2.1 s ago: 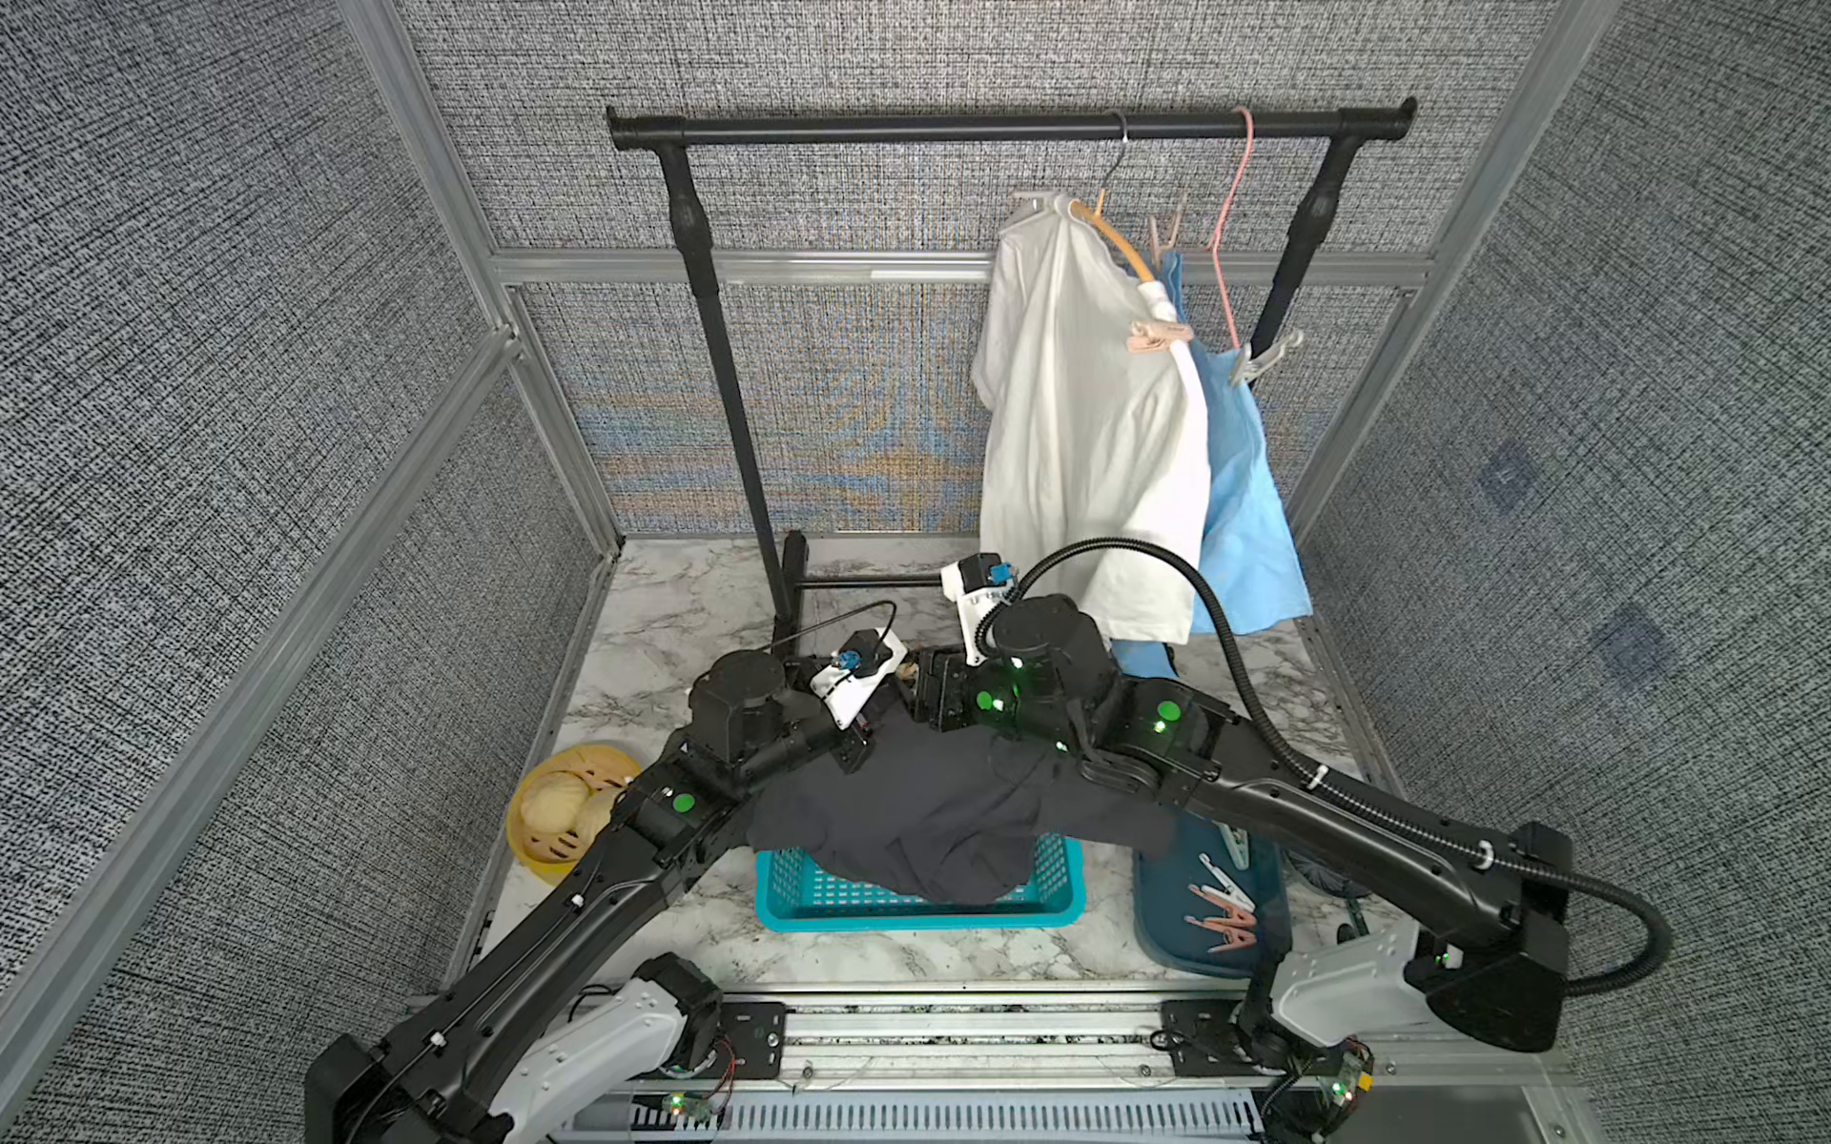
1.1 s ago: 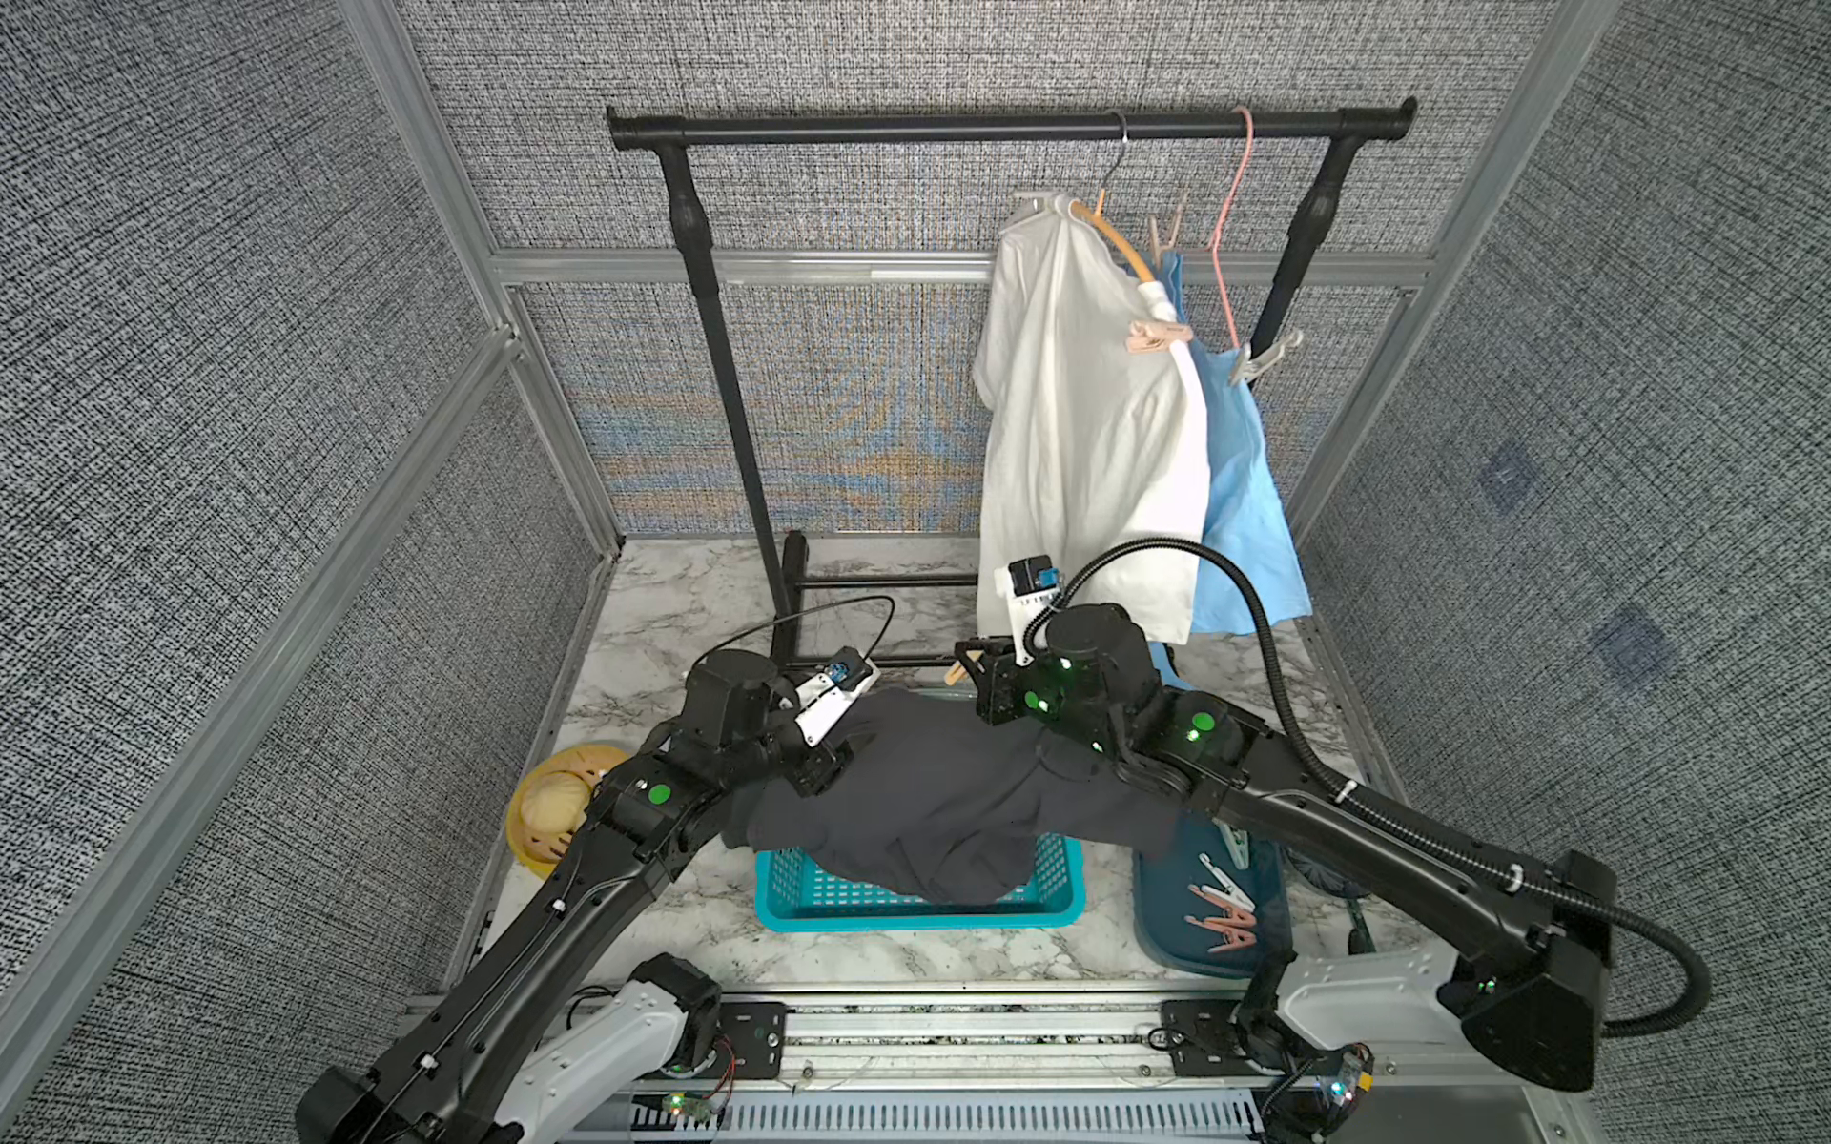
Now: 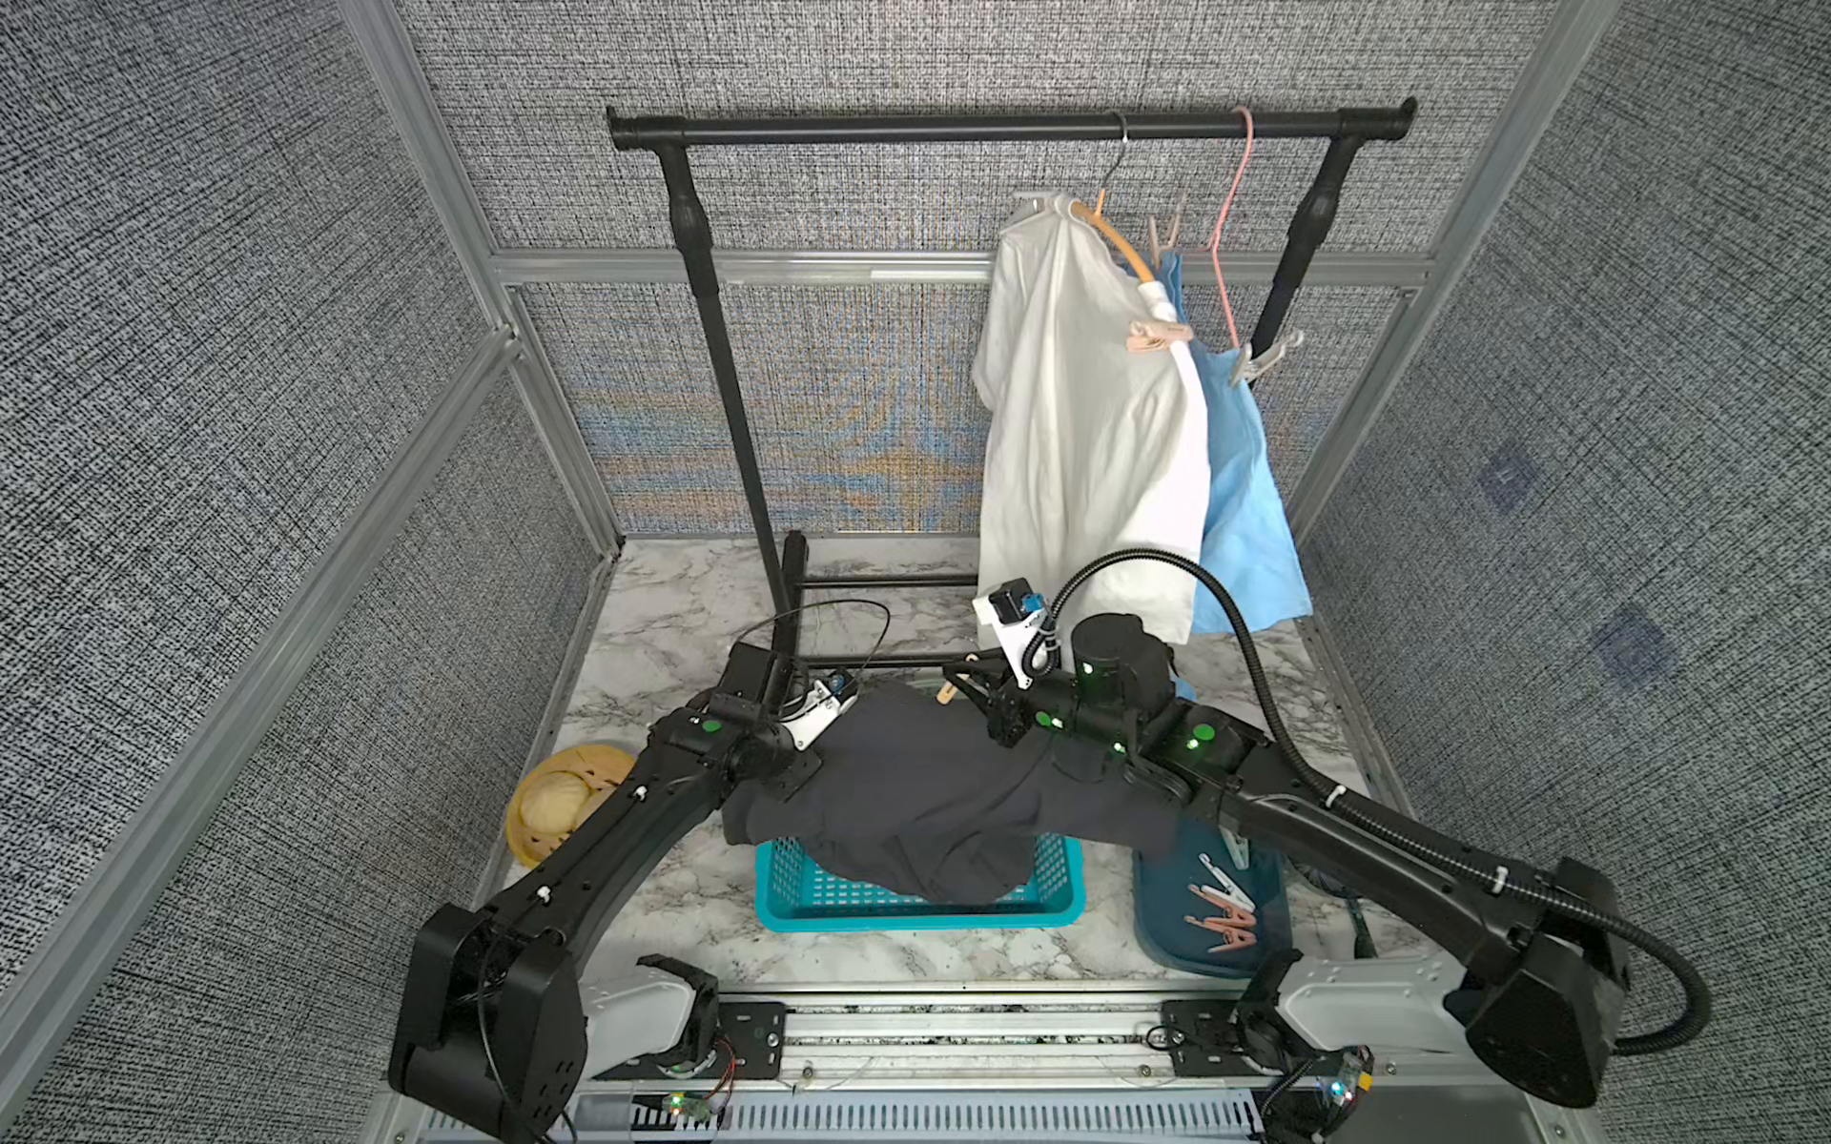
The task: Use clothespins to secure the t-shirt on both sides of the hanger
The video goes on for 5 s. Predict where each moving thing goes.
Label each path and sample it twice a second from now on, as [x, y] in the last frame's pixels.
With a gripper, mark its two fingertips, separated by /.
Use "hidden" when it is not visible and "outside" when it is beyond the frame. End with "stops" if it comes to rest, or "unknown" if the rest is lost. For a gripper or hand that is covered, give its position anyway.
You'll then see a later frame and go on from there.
yellow-orange clothespin: [950, 689] [938, 695] [930, 689] [935, 698] [938, 705] [938, 708] [946, 720] [974, 748] [966, 744] [965, 734] [967, 713]
robot's left gripper: [801, 744]/[810, 755] [806, 735]/[808, 738] [795, 710]/[834, 756] [813, 676]/[853, 708] [839, 682]/[870, 704] [853, 699]/[867, 709] [858, 693]/[860, 695] [854, 692]/[879, 710] [850, 716]/[875, 734] [859, 712]/[863, 716] [860, 673]/[863, 677]
robot's right gripper: [946, 668]/[950, 663] [932, 677]/[935, 671] [923, 672]/[925, 666] [931, 672]/[934, 667] [934, 685]/[937, 680] [931, 687]/[933, 682] [935, 703]/[938, 697] [970, 730]/[974, 724] [958, 723]/[961, 718] [957, 719]/[960, 713] [961, 701]/[964, 695]

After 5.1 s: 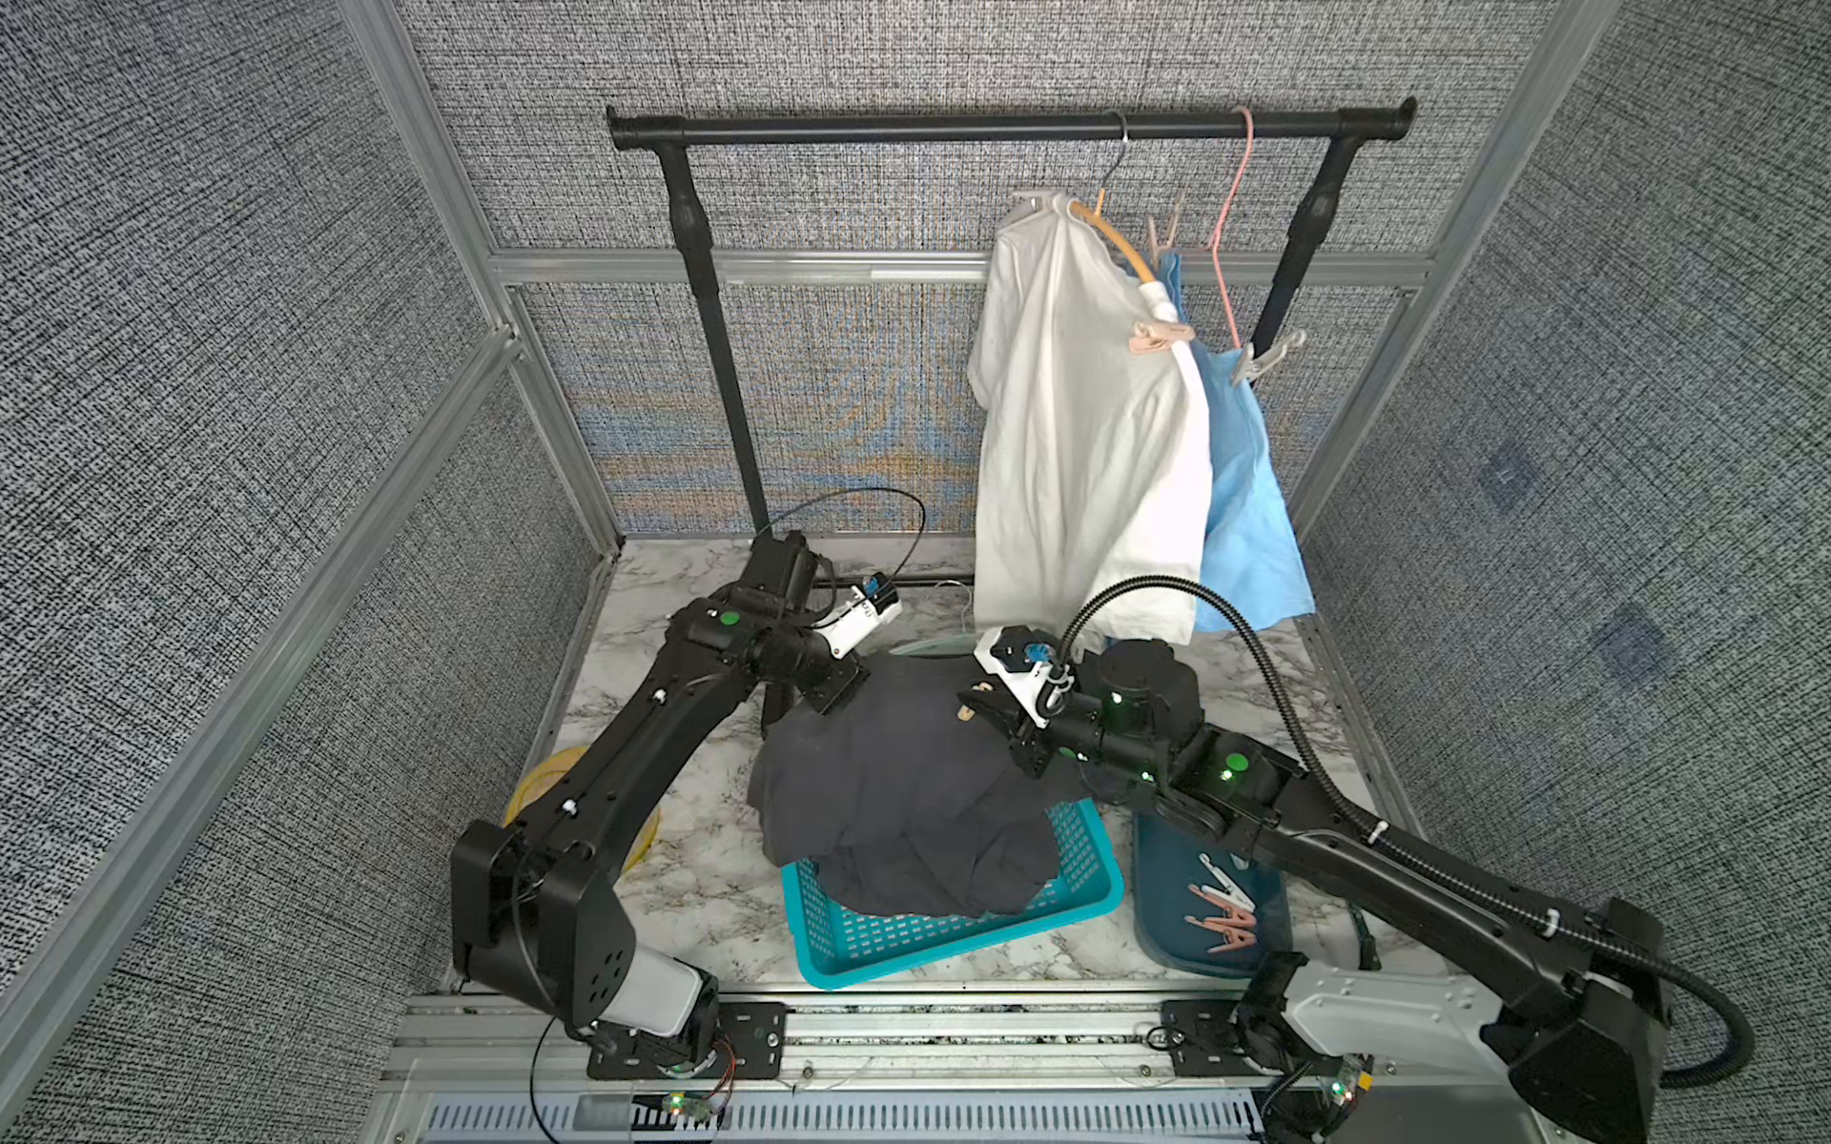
dark gray t-shirt: [924, 778] [947, 791] [957, 822] [958, 827] [956, 829] [956, 831] stops
mint green hanger: [953, 661] [965, 686] [974, 731] [982, 742] [984, 745] [982, 750] stops
yellow-orange clothespin: [967, 709] [965, 634] [939, 638] [894, 658] [885, 672] [873, 693] [866, 709] stops
white clothespin: hidden [1090, 706] [1107, 781] [1113, 812] [1113, 818] [1109, 823] [1106, 825] [1103, 827] [1100, 821] [1094, 792] [1090, 811]
robot's left gripper: [861, 671]/[865, 675] [848, 695]/[852, 700] [849, 729]/[851, 736] [857, 725]/[859, 732] [859, 722]/[861, 729] [859, 721]/[861, 728] [851, 731]/[853, 738] [846, 740]/[847, 747] stops
robot's right gripper: [961, 693]/[964, 687] [949, 623]/[952, 615] [945, 599]/[948, 592] [869, 642]/[872, 638] [866, 687]/[869, 683] [858, 692]/[861, 688] [851, 712]/[854, 706] [841, 727]/[843, 721] stops

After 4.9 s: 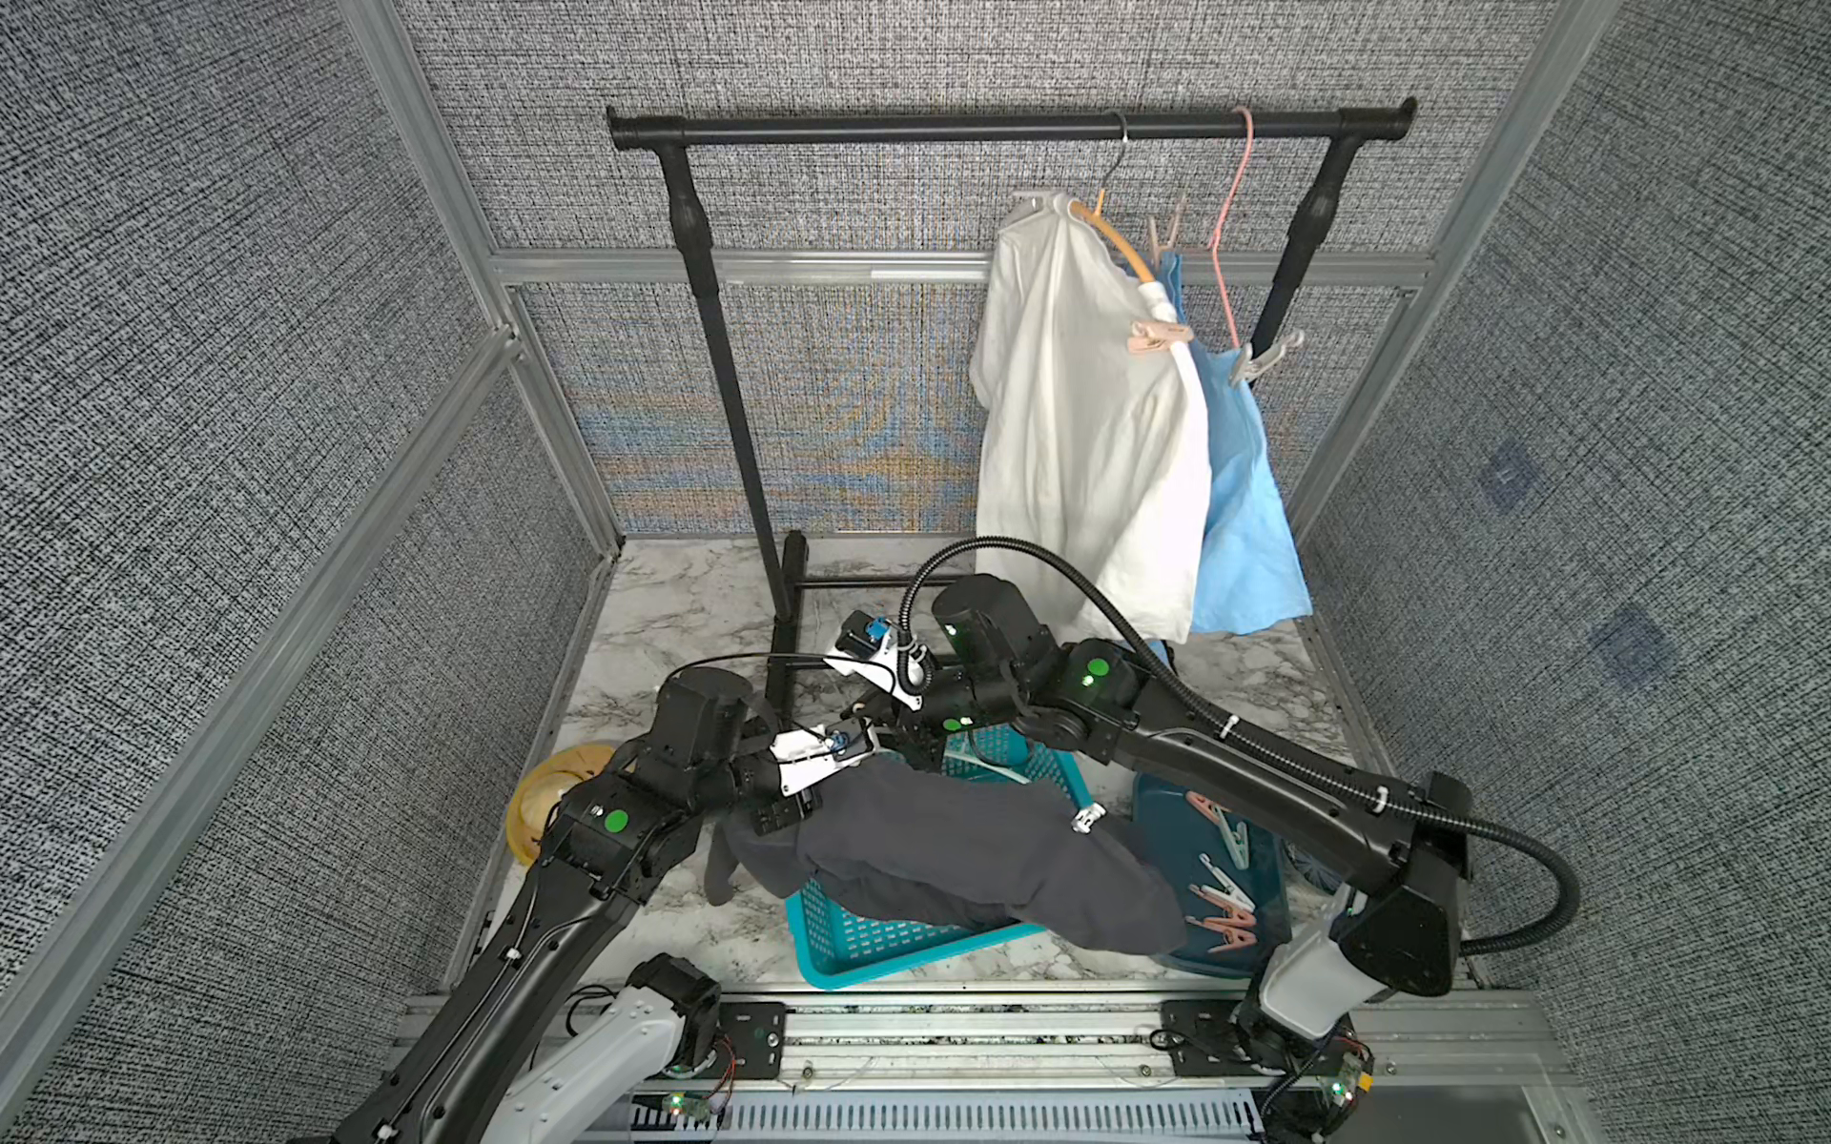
dark gray t-shirt: [947, 844] [947, 831] [947, 821] [948, 810] [952, 800] [955, 796] [963, 789] [970, 770] [974, 688] [983, 534] [1012, 471]
mint green hanger: [970, 761] [975, 741] [971, 727] [963, 701] [954, 675] [953, 665] [961, 655] [972, 621] [1003, 496] [1071, 276] [1104, 181]
yellow-orange clothespin: [861, 726] [858, 702] [854, 695] [848, 682] [837, 674] [831, 672] [833, 659] [841, 617] [857, 476] [891, 222] [919, 123]
white clothespin: [1087, 815] [1098, 795] [1093, 776] [1085, 742] [1087, 731] [1094, 729] [1107, 725] [1117, 702] [1154, 605] [1243, 445] [1270, 368]
robot's left gripper: [835, 747]/[837, 754] [841, 723]/[844, 730] [838, 716]/[841, 722] [827, 704]/[830, 710] [822, 688]/[825, 694] [817, 679]/[821, 685] [823, 666]/[826, 672] [824, 629]/[831, 640] [744, 640]/[791, 690] [758, 657]/[806, 707] [901, 689]/[926, 735]
robot's right gripper: [841, 737]/[842, 730] [837, 714]/[847, 684] [850, 703]/[876, 642] [887, 676]/[920, 608] [1078, 703]/[1133, 643] [1112, 793]/[1147, 750] [1096, 778]/[1105, 758] [1112, 759]/[1114, 753] [1120, 706]/[1122, 700] [1209, 524]/[1212, 518] [1234, 423]/[1239, 418]

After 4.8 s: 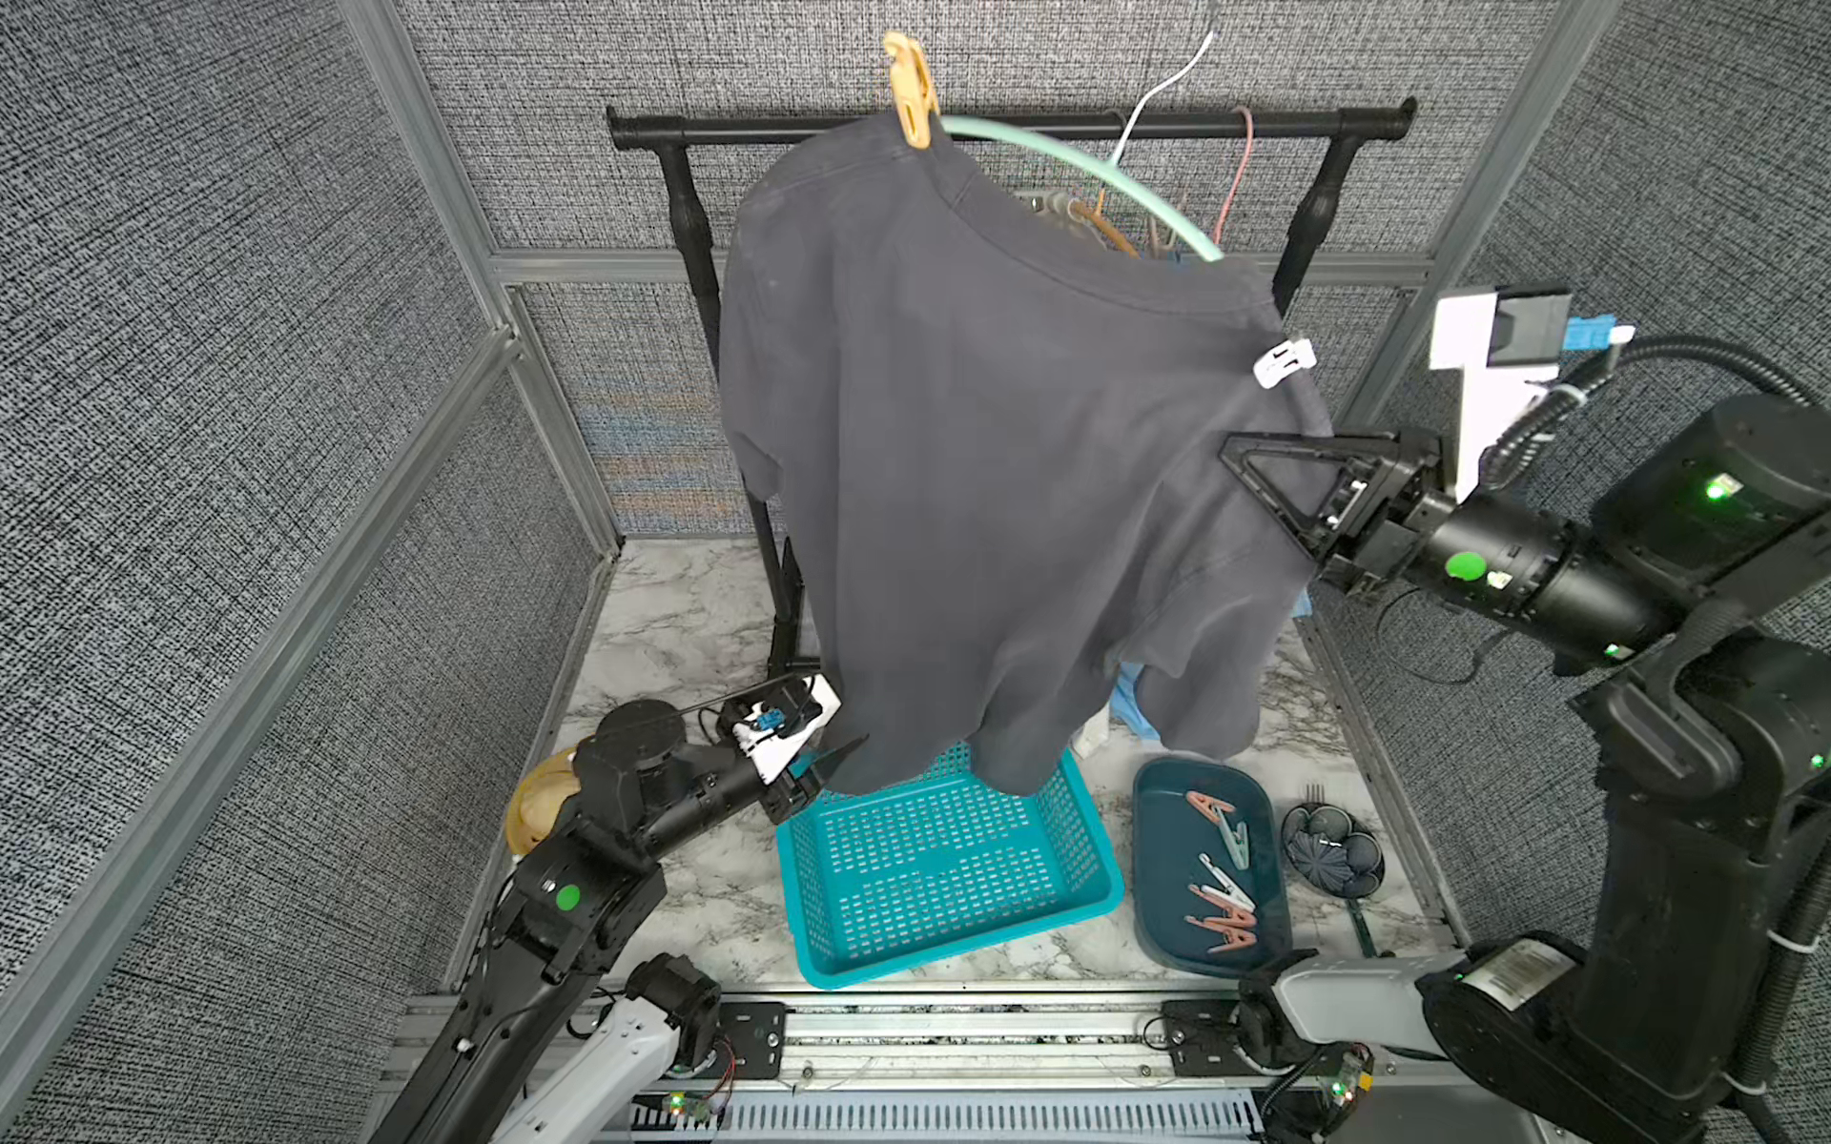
dark gray t-shirt: [996, 452] [1036, 500] [982, 518] [950, 488] [958, 472] [935, 452] [953, 472] stops
mint green hanger: [1107, 160] [1100, 213] [973, 289] [937, 249] [950, 214] [941, 200] [938, 214] stops
yellow-orange clothespin: [910, 92] [934, 170] [835, 271] [827, 227] [864, 183] [864, 166] [861, 183] [864, 191] stops
white clothespin: [1285, 360] [1249, 379] [1104, 424] [1028, 374] [1001, 320] [993, 300] [981, 320] stops
robot's left gripper: [831, 684]/[864, 734] [959, 651]/[986, 687] [954, 521]/[991, 538] [895, 489]/[933, 504] [863, 476]/[906, 490] [819, 544]/[882, 564] [747, 591]/[824, 607] [760, 641]/[837, 661] [748, 705]/[822, 717] [733, 722]/[808, 728] [751, 701]/[814, 695]
robot's right gripper: [1228, 439]/[1233, 434] [1211, 454]/[1217, 450] [1081, 515]/[1088, 510] [1030, 414]/[1038, 410] [1013, 384]/[1021, 382] [1003, 364]/[1011, 362] [989, 383]/[999, 381] [996, 452]/[1070, 428] [1012, 736]/[1070, 711] [982, 685]/[1036, 684] [985, 625]/[988, 625]

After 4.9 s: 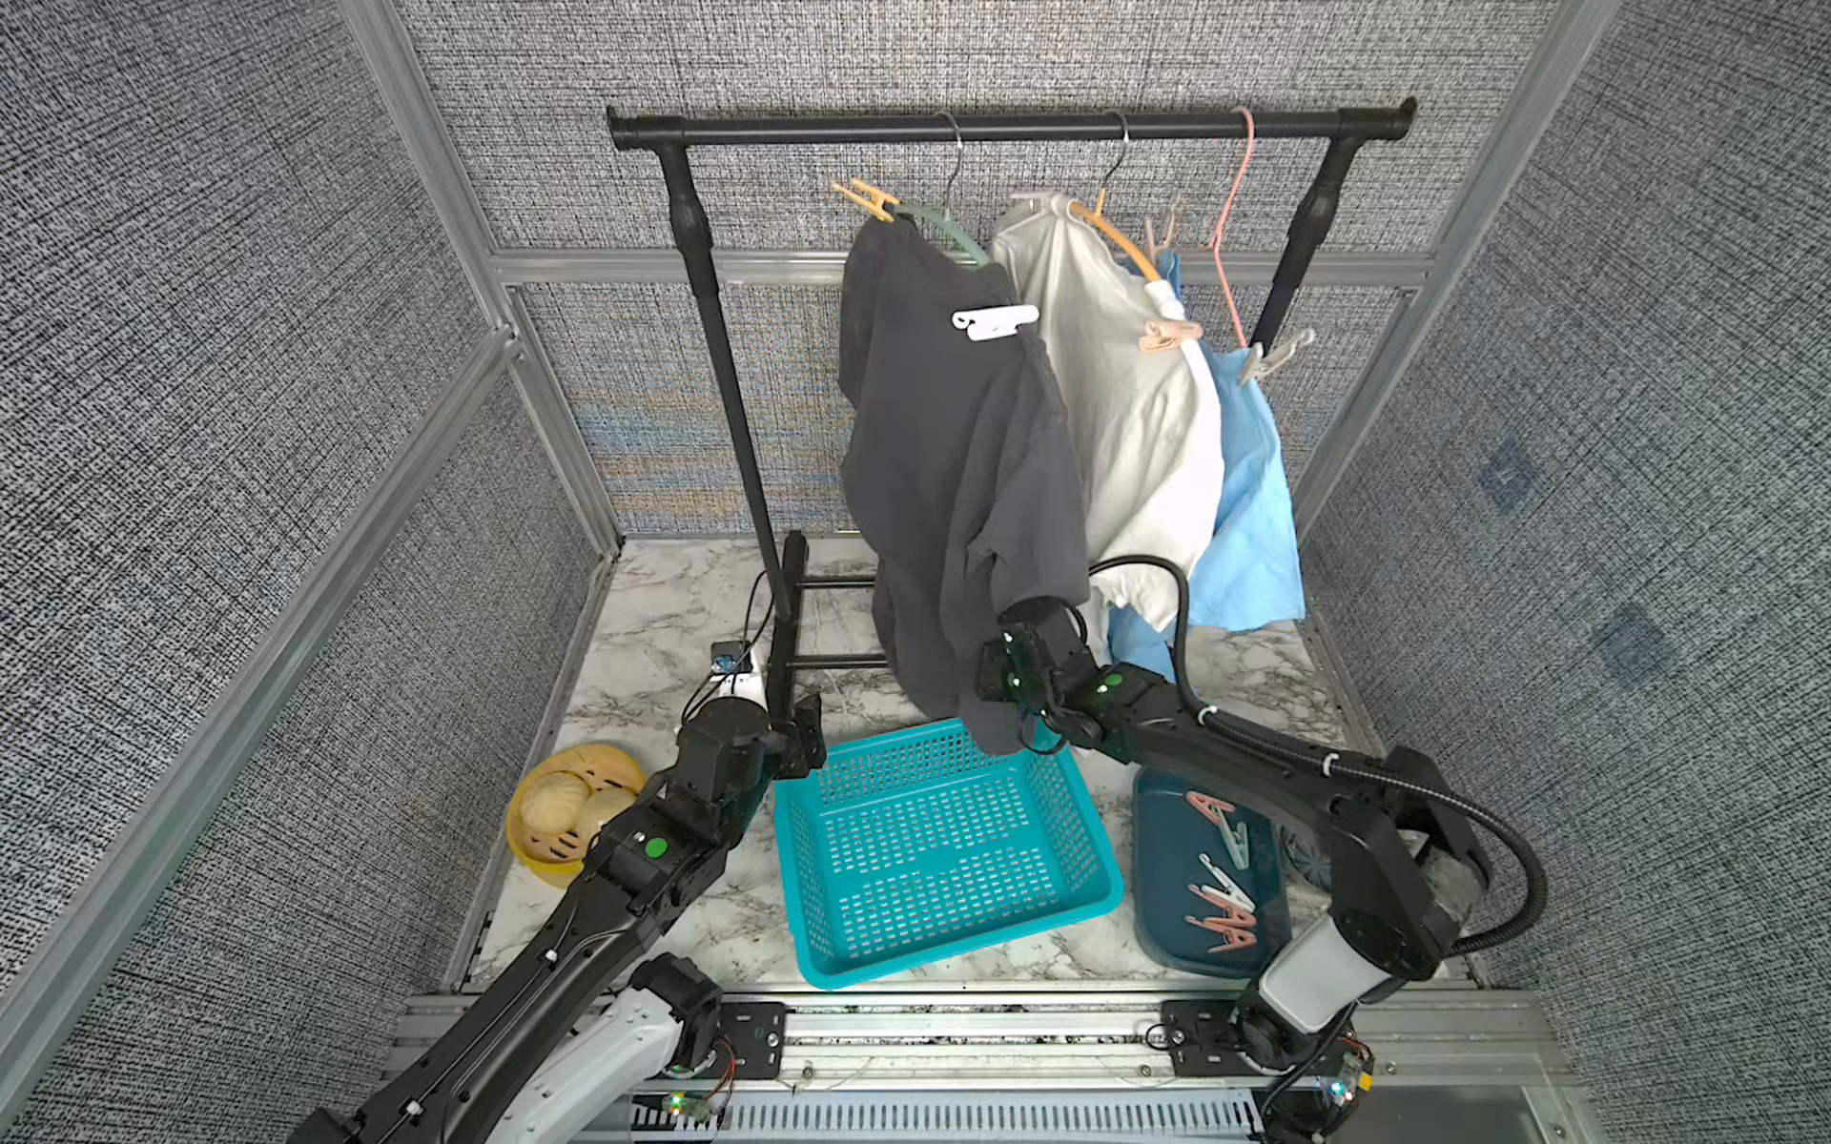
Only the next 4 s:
robot's left gripper: [751, 702]/[815, 698] [729, 686]/[799, 680] [674, 686]/[764, 681] [679, 688]/[761, 689] [669, 699]/[746, 691] stops
robot's right gripper: [989, 653]/[992, 653] [958, 571]/[973, 569] [971, 602]/[1032, 581] [1153, 680]/[1232, 668] [1243, 702]/[1322, 717] [1201, 690]/[1271, 698] [1162, 703]/[1226, 702] [1154, 690]/[1221, 686] [1154, 690]/[1222, 686]

